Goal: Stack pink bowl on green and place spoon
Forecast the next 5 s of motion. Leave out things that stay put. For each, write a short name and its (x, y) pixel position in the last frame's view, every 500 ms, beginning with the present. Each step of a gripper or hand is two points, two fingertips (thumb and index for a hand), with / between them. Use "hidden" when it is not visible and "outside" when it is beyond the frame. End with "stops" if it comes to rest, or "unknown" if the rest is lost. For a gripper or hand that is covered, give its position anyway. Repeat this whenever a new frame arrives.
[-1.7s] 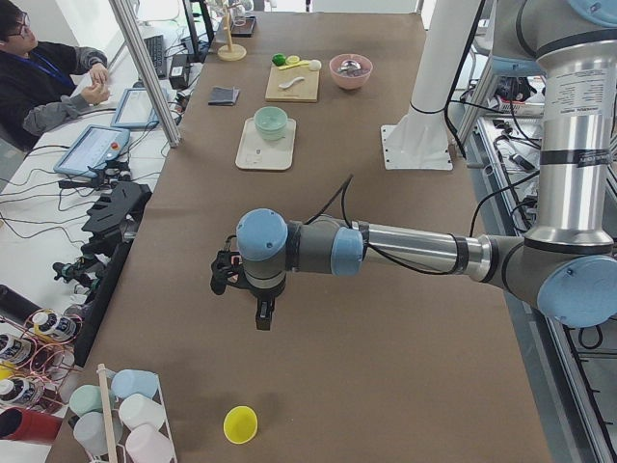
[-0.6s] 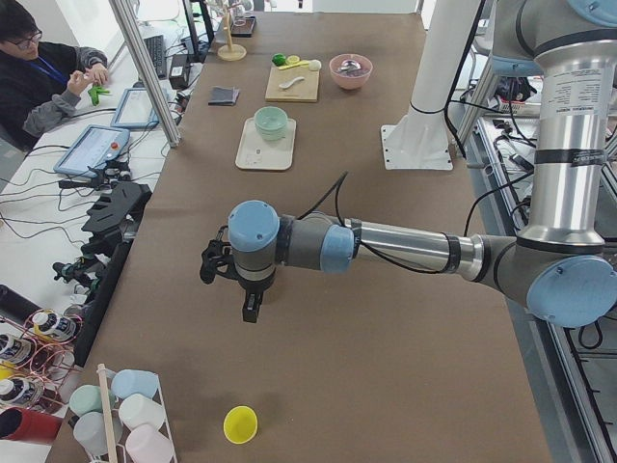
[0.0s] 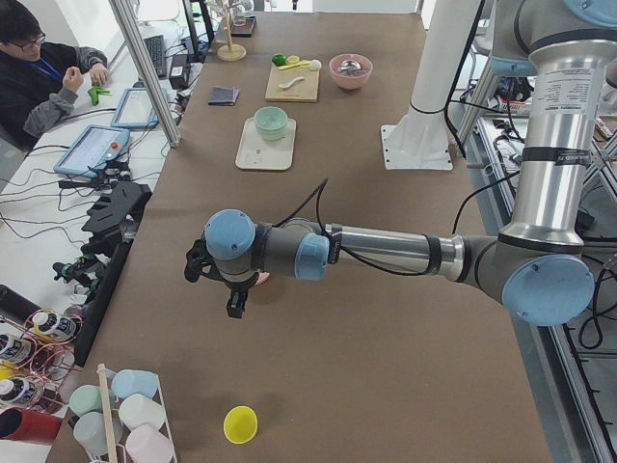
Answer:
small pink bowl: (252, 272) (252, 272) (252, 272) (252, 272) (252, 272) (252, 272) (251, 266) (251, 261) hidden hidden (270, 117)
hand on the left: (74, 68)/(80, 70) (82, 75)/(88, 78) (90, 82)/(97, 86) (98, 89)/(105, 94) (99, 89)/(107, 93) stops
robot's left gripper: (241, 309)/(250, 274) (230, 290)/(242, 258) (235, 290)/(243, 261) (236, 300)/(243, 273) (239, 299)/(247, 273) (243, 295)/(249, 275) (247, 284)/(247, 283) (244, 266)/(245, 265) (240, 209)/(240, 208) (259, 154)/(259, 153) (275, 127)/(275, 126)
robot's right gripper: (294, 11)/(294, 5) (293, 25)/(291, 17) (286, 39)/(286, 30) stops

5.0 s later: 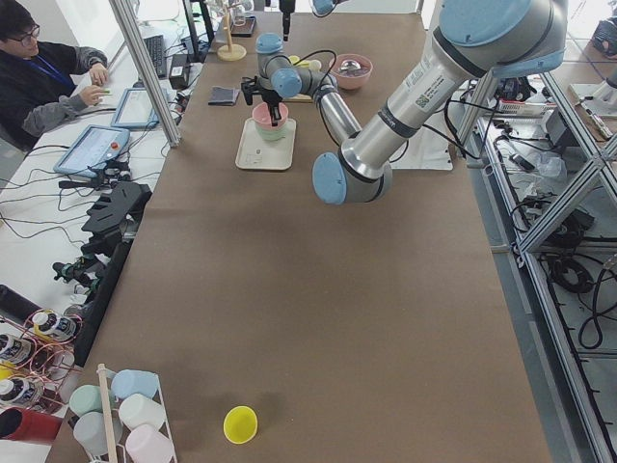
hand on the right: (93, 82)/(100, 85) (93, 82)/(100, 85) (93, 82)/(100, 85) (93, 82)/(100, 85) (85, 69)/(87, 70) (76, 56)/(74, 54) (68, 43)/(61, 39) (53, 44)/(45, 34) (38, 46)/(29, 30) (33, 46)/(24, 29) (31, 46)/(23, 29)
robot's left gripper: (274, 128)/(274, 127) (273, 122)/(273, 121) (273, 123)/(273, 122) (272, 126)/(272, 126) (274, 128)/(274, 127) (275, 128)/(275, 127) (274, 131)/(273, 123) (266, 147)/(264, 129) (243, 200)/(248, 176) (240, 276)/(253, 247) (244, 294)/(259, 264)
robot's right gripper: (285, 42)/(285, 33) (285, 42)/(285, 33) (285, 42)/(285, 33) (285, 42)/(285, 33) (285, 42)/(285, 33) (285, 42)/(285, 33) (285, 42)/(285, 33) (284, 45)/(283, 36) (284, 57)/(278, 47) (292, 67)/(282, 58) (300, 79)/(290, 71)

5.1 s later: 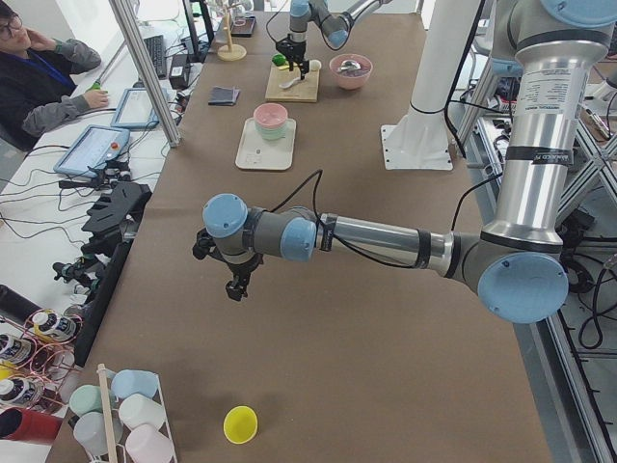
white spoon: (290, 83) (290, 83) (290, 83) (291, 83) (285, 83) (276, 82) (267, 82) (266, 88) (268, 97) (271, 106) (274, 112)
robot's right gripper: (301, 80)/(291, 72) (300, 83)/(293, 77) (298, 83)/(294, 80) (298, 84)/(295, 81) (295, 83)/(293, 81) (281, 76)/(279, 74) (275, 79)/(275, 77) (274, 104)/(275, 102) (279, 113)/(280, 111) stops

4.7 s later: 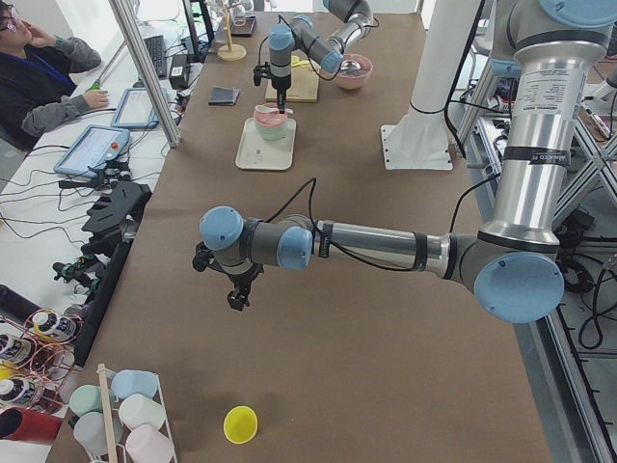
robot's left gripper: (247, 303)/(260, 273) (247, 304)/(260, 274) (247, 305)/(260, 274) (246, 305)/(260, 274) (247, 310)/(260, 279) (244, 328)/(256, 294) (262, 344)/(275, 308) (267, 340)/(278, 304) (267, 337)/(278, 301) stops
robot's right gripper: (281, 114)/(281, 111) (280, 114)/(280, 111) (280, 115)/(280, 113) (280, 118)/(280, 111) (269, 106)/(270, 92) (253, 65)/(255, 54) (258, 25)/(257, 15) (283, 6)/outside (306, 5)/outside (309, 5)/outside (309, 5)/outside

